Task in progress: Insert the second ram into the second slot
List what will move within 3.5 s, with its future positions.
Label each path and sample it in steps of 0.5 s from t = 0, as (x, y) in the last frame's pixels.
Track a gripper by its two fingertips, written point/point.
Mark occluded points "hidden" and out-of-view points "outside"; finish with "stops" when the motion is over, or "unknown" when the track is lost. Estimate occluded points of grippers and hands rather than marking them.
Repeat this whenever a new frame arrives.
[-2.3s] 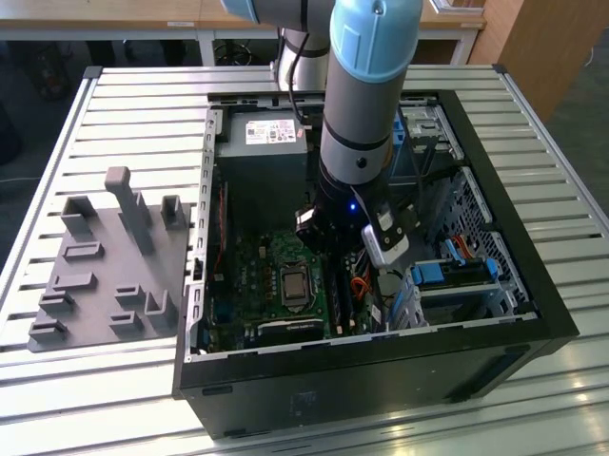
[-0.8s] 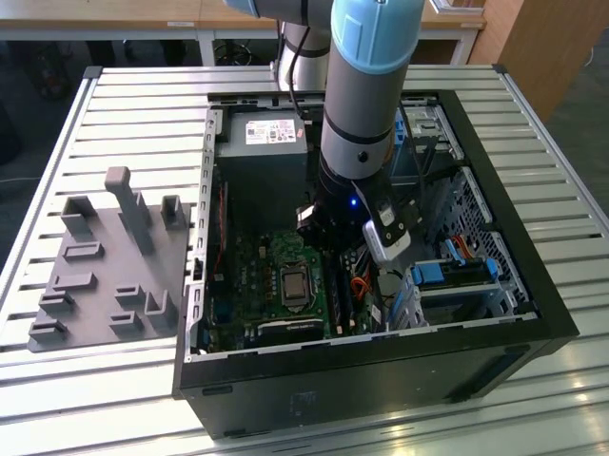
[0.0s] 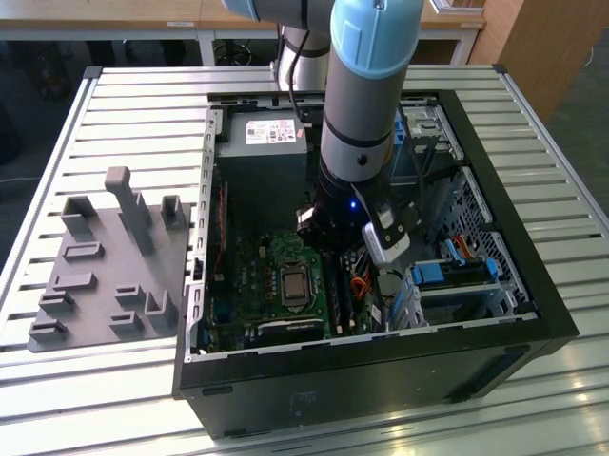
black robot gripper: (333, 283)/(337, 283) (333, 281)/(337, 281) (334, 279)/(337, 279) (334, 276)/(338, 276) (335, 273)/(338, 273) (335, 271)/(339, 271) stops

